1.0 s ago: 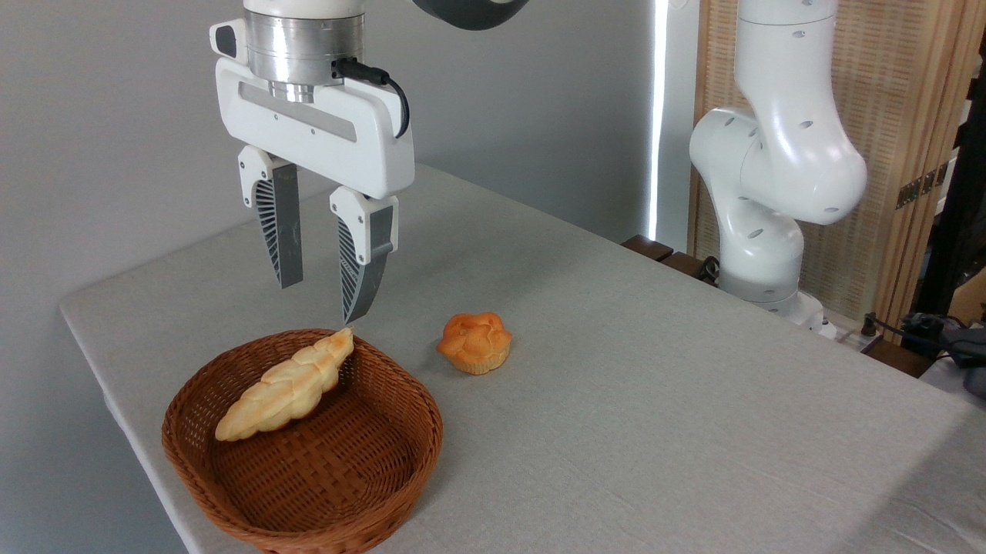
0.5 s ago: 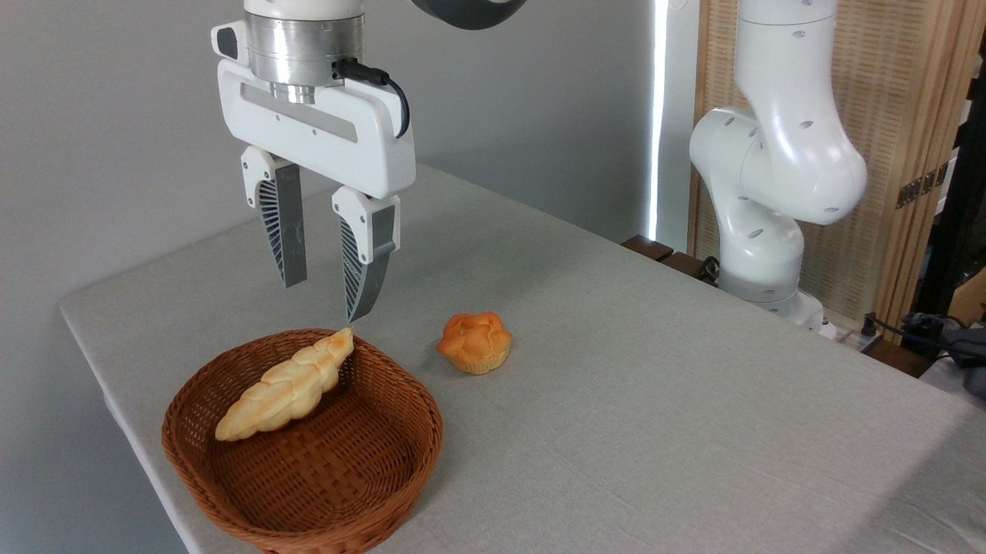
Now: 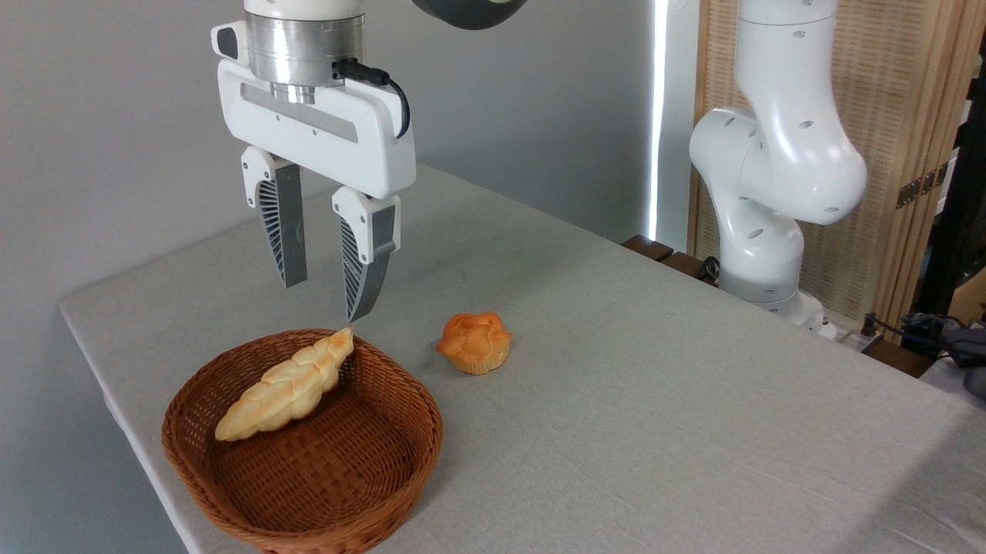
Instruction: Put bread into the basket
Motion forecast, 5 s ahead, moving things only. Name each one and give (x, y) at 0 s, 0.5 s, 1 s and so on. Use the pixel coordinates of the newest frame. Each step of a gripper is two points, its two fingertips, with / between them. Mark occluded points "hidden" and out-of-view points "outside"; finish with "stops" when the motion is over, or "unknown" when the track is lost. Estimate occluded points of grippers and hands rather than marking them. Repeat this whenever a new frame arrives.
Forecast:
robot gripper: (296, 283)/(357, 317) (296, 283)/(357, 317) (331, 282)/(390, 314) (367, 281)/(422, 312) (402, 280)/(454, 309) (447, 303)/(491, 331) (451, 311)/(495, 337) (456, 325)/(496, 349) (457, 330)/(495, 356) (459, 336)/(490, 354) (449, 332)/(475, 345)

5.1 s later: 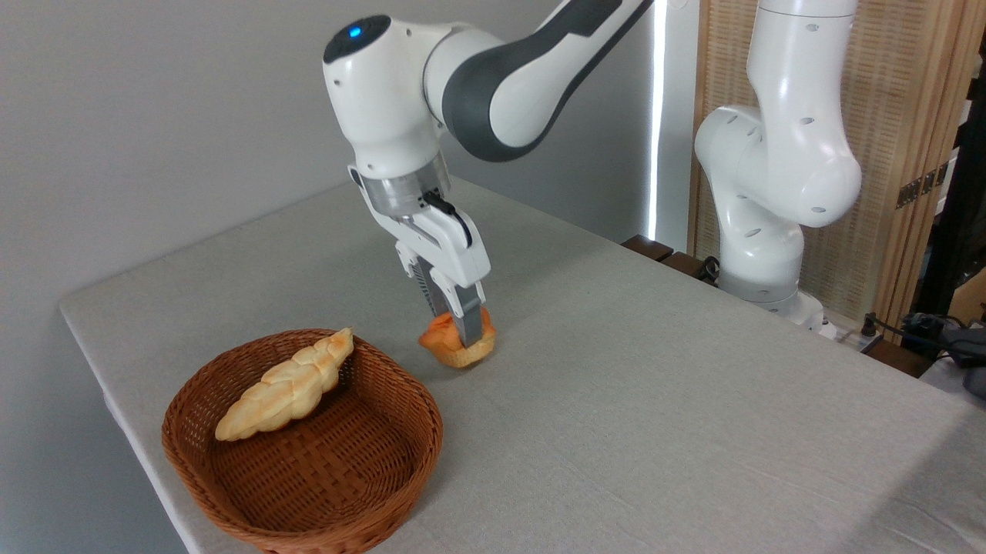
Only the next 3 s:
round orange bread roll: (458, 337) (381, 312) (322, 323) (297, 387) (302, 441) (328, 438) (327, 440)
robot gripper: (445, 329)/(471, 343) (371, 302)/(396, 318) (314, 310)/(339, 328) (288, 357)/(316, 381) (278, 350)/(322, 390) (275, 329)/(322, 369) (300, 271)/(351, 308)

